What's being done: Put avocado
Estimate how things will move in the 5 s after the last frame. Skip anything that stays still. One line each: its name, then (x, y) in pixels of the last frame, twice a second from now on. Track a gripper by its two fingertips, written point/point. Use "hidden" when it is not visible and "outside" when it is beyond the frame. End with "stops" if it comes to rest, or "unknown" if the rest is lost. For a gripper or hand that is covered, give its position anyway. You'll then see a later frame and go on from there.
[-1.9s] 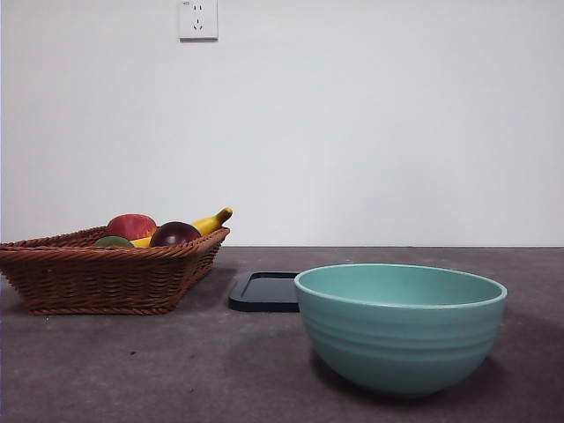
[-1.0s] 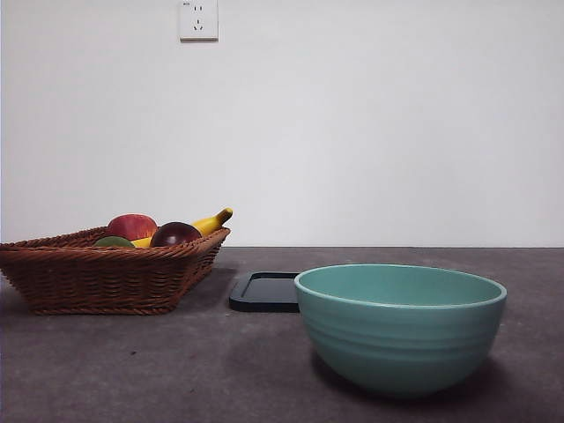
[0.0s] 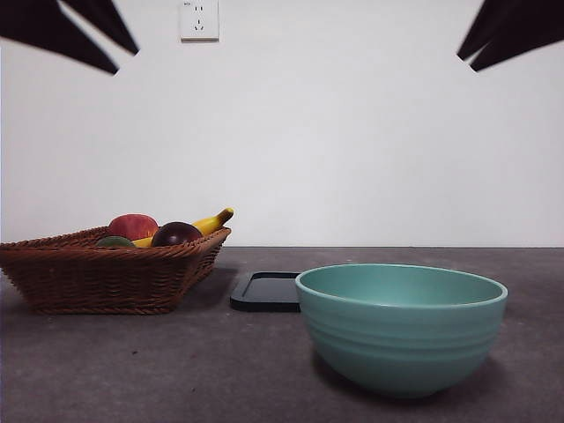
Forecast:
green avocado: (113, 256) (113, 256) (113, 256) (113, 256) (110, 256) (144, 176) (292, 180) (386, 214) (390, 285) (391, 319) (399, 323)
teal bowl: (400, 328) (400, 328) (400, 328) (400, 328) (400, 328) (400, 328) (400, 328) (400, 328) (397, 328) (401, 332) (409, 336)
left gripper: (115, 72)/(137, 53) (86, 88)/(159, 22) (82, 151)/(159, 129) (71, 260)/(158, 249) (81, 271)/(138, 263) (123, 196)/(177, 183) (266, 211)/(338, 186) (356, 248)/(442, 225) (350, 302)/(463, 286) (341, 260)/(480, 222) outside
right gripper: (460, 57)/(473, 69) (444, 45)/(518, 93) outside outside outside outside outside outside outside outside outside

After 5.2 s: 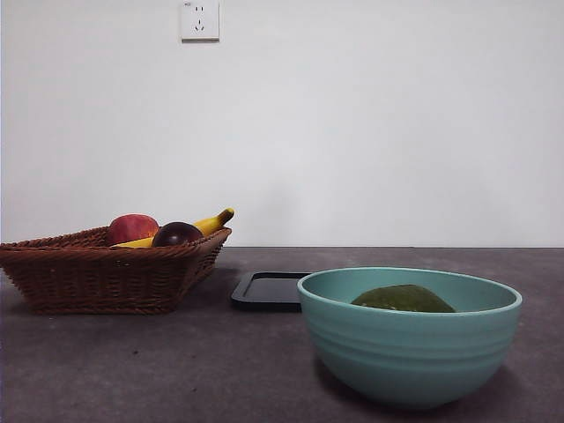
green avocado: (402, 323) (400, 323) (400, 323) (394, 320) (380, 315) (347, 242) (338, 231) (338, 257) stops
teal bowl: (409, 336) (409, 336) (409, 336) (403, 334) (389, 331) (353, 253) (343, 238) (345, 263) stops
right gripper: outside outside outside (429, 233)/(494, 253) (426, 295)/(449, 294) (397, 238)/(407, 234) (382, 228)/(392, 228) (393, 200)/(428, 198) (410, 112)/(483, 106) outside outside

